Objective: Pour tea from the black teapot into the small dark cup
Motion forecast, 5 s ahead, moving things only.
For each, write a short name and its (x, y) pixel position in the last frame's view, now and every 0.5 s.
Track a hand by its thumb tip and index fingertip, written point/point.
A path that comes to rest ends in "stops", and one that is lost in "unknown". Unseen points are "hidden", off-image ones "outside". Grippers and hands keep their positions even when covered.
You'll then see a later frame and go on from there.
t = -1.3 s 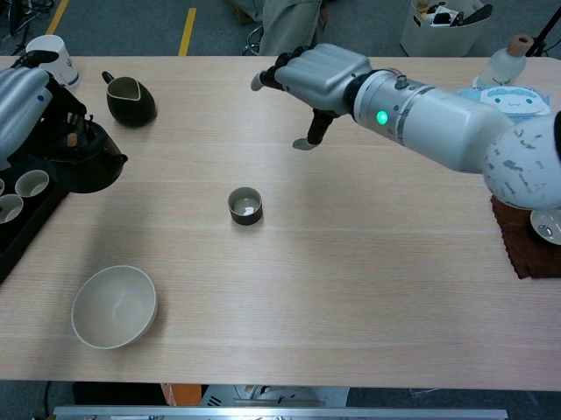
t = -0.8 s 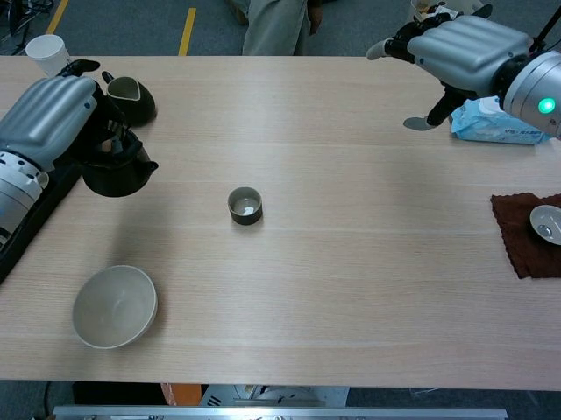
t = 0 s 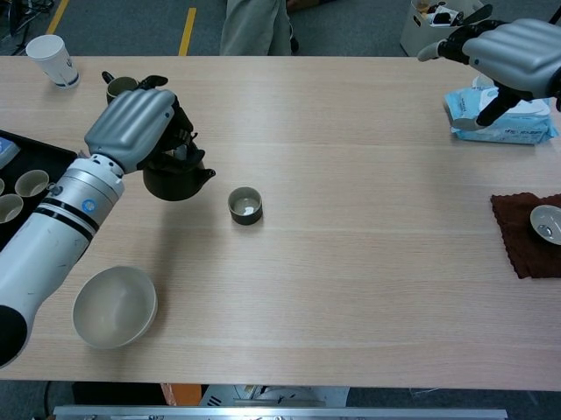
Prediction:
black teapot: (174, 160) (180, 159) (182, 161) (185, 163) (187, 164) (187, 162) (187, 162) (188, 164) (192, 168) (177, 159) (168, 161)
left robot hand: (180, 151)/(192, 141) (189, 153)/(200, 143) (194, 158)/(205, 149) (199, 161)/(210, 154) (202, 163)/(213, 158) (203, 162)/(214, 157) (204, 162)/(214, 156) (204, 162)/(214, 157) (202, 161)/(213, 152) (176, 149)/(187, 139) (164, 151)/(176, 141)
right robot hand: (454, 123)/(420, 59) (457, 124)/(425, 60) (464, 126)/(433, 62) (468, 126)/(437, 63) (469, 125)/(440, 62) (470, 125)/(441, 61) (470, 124)/(441, 60) (470, 123)/(442, 59) (470, 119)/(444, 54) (472, 120)/(445, 56) (474, 124)/(448, 59)

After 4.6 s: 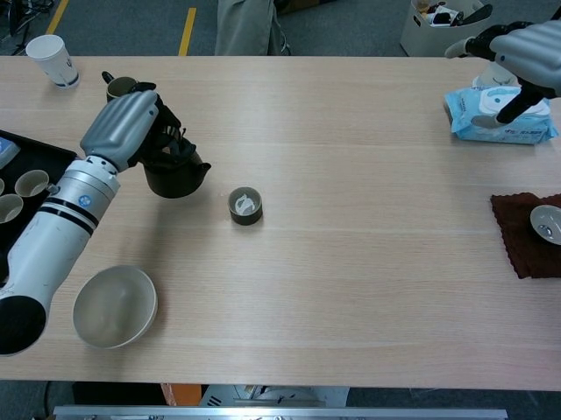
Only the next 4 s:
black teapot: (174, 157) (167, 162) (168, 171) (169, 174) (171, 177) (172, 177) (178, 177) stops
left robot hand: (170, 147)/(181, 136) (163, 152)/(174, 143) (163, 160)/(175, 151) (162, 163)/(174, 156) (161, 168)/(174, 162) (164, 174)/(179, 160) (168, 174)/(189, 141) (161, 160)/(176, 112) (103, 143)/(109, 84)
right robot hand: (472, 121)/(446, 56) (474, 125)/(449, 60) (476, 128)/(451, 63) (478, 129)/(451, 66) (479, 129)/(453, 66) (481, 128)/(455, 65) (483, 125)/(458, 61) (502, 122)/(481, 53) outside

